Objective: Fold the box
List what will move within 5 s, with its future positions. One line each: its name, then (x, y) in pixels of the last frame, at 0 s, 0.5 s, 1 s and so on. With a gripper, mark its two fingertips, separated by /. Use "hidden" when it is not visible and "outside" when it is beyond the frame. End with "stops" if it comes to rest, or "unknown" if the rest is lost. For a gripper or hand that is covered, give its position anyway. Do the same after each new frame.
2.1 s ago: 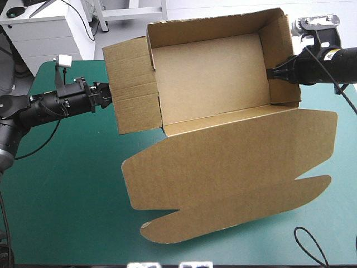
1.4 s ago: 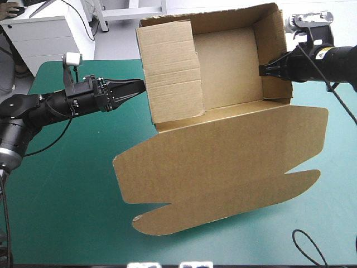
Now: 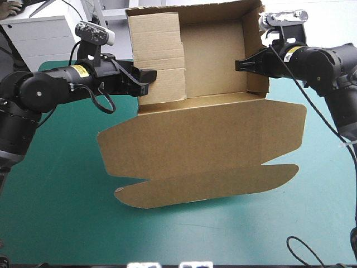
brown cardboard box: (201, 108) (196, 114) (193, 131) (195, 156) (198, 174) (199, 177) stops
left gripper: (156, 73)/(156, 78) (146, 80)/(140, 80) (141, 91)/(134, 90) (147, 108)/(141, 106) (153, 121)/(148, 120) (155, 127)/(146, 123) (156, 130)/(138, 122) (145, 122)/(125, 113) (114, 131)/(94, 120) (76, 191)/(60, 176) (73, 232)/(59, 217)
right gripper: (248, 66)/(254, 66) (243, 68)/(249, 68) (239, 81)/(244, 81) (235, 101)/(241, 101) (233, 115)/(238, 115) (229, 118)/(241, 117) (222, 120)/(247, 117) (223, 117)/(248, 113) (224, 114)/(249, 110) (225, 115)/(249, 111) (225, 117)/(249, 113)

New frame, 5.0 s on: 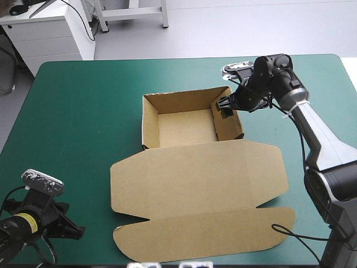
brown cardboard box: (200, 179) (201, 179) (216, 179) (259, 160) (302, 142) (310, 144) stops
left gripper: (73, 232)/(59, 217) (78, 238)/(64, 223) (80, 236)/(65, 222) (80, 236)/(65, 222) (80, 236)/(65, 222) (80, 236)/(65, 222) (80, 235)/(66, 221) (81, 234)/(67, 219) (83, 232)/(69, 215) (84, 229)/(70, 213) (84, 229)/(70, 213)
right gripper: (225, 117)/(249, 113) (224, 125)/(246, 121) (235, 121)/(240, 119) (291, 108)/(294, 108) (346, 96)/(348, 97) (352, 97)/(356, 101) outside outside (291, 104)/(314, 104) (258, 183)/(266, 166) (276, 231)/(281, 207)

